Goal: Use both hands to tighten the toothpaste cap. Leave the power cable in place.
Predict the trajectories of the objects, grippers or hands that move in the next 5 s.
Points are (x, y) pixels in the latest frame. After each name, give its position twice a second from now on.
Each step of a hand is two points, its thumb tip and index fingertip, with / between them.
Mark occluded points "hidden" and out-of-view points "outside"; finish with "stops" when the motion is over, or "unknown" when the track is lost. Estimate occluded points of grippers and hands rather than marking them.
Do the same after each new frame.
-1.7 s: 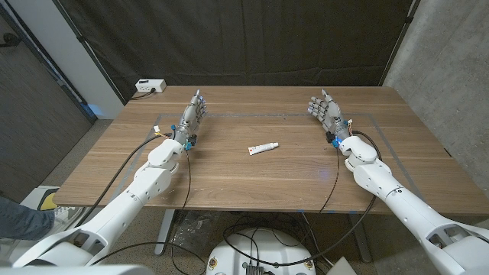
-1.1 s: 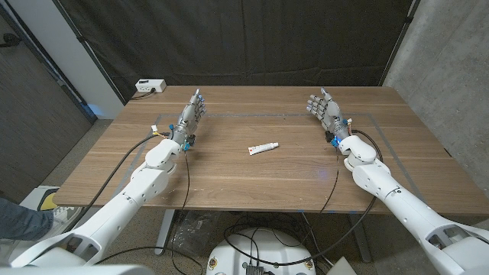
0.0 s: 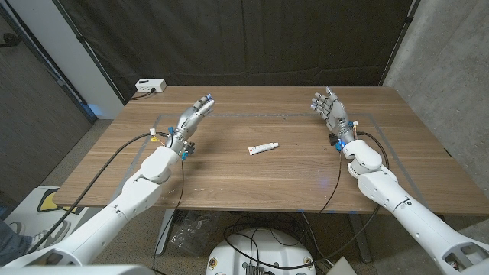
left robot hand: (213, 101)/(210, 95) (228, 111)/(222, 99) (244, 121)/(234, 102) (255, 130)/(248, 107) (266, 137)/(261, 112) (263, 139)/(261, 114) (260, 140)/(261, 116) (259, 144)/(262, 123) (261, 147)/(265, 128) (262, 150)/(267, 133) (262, 153)/(267, 137)
right robot hand: (328, 88)/(316, 94) (334, 89)/(321, 95) (340, 90)/(326, 96) (348, 92)/(333, 98) (356, 93)/(340, 99) (357, 90)/(341, 97) (359, 86)/(342, 94) stops

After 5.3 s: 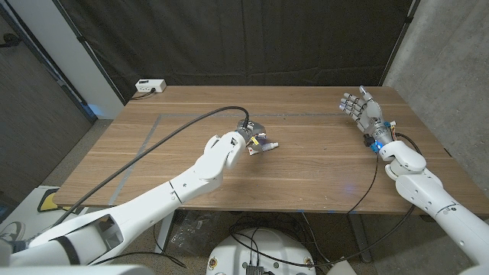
white toothpaste tube: (263, 148) (263, 148) (263, 148) (263, 148) (263, 148) (263, 148) (263, 147) (263, 147) (263, 146) (258, 147) (261, 132)
left robot hand: (261, 153)/(266, 137) (261, 152)/(265, 138) (261, 154)/(265, 140) (263, 155)/(266, 141) (265, 154)/(266, 142) (265, 153)/(267, 142) (263, 151)/(266, 143) (262, 150)/(265, 142) (261, 148)/(264, 142) (255, 148)/(259, 142) (257, 135)/(261, 128)

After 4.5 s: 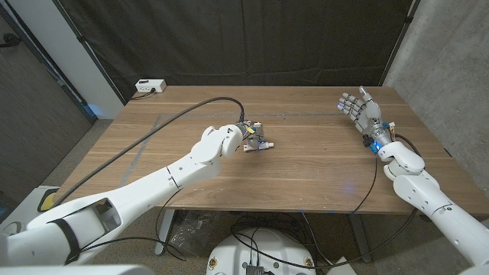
white toothpaste tube: (258, 147) (261, 132) (263, 118) (266, 103) (272, 95) (278, 87) (283, 87) (285, 88) (285, 89) (291, 89) (292, 89)
left robot hand: (255, 148)/(259, 142) (257, 135)/(261, 128) (259, 121)/(264, 113) (261, 108)/(266, 99) (268, 100)/(272, 91) (274, 93)/(278, 83) (280, 93)/(284, 82) (282, 94)/(285, 83) (282, 95)/(285, 84) (287, 95)/(291, 84) (288, 96)/(292, 85)
right robot hand: (361, 86)/(343, 94) (359, 84)/(340, 91) (357, 81)/(337, 88) (355, 78)/(335, 86) (347, 75)/(327, 82) (339, 72)/(319, 78) (329, 68)/(309, 73) (320, 67)/(300, 73) (318, 68)/(297, 76) stops

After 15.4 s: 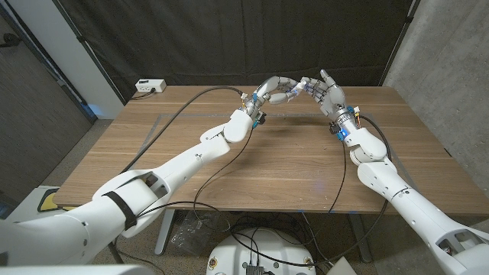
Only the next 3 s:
white toothpaste tube: (297, 89) (294, 86) (290, 86) (283, 86) (273, 86) (263, 88) (259, 89)
left robot hand: (294, 94)/(298, 84) (290, 92)/(295, 82) (287, 91)/(291, 81) (279, 91)/(283, 80) (269, 92)/(274, 81) (259, 94)/(264, 83) (255, 95)/(260, 84)

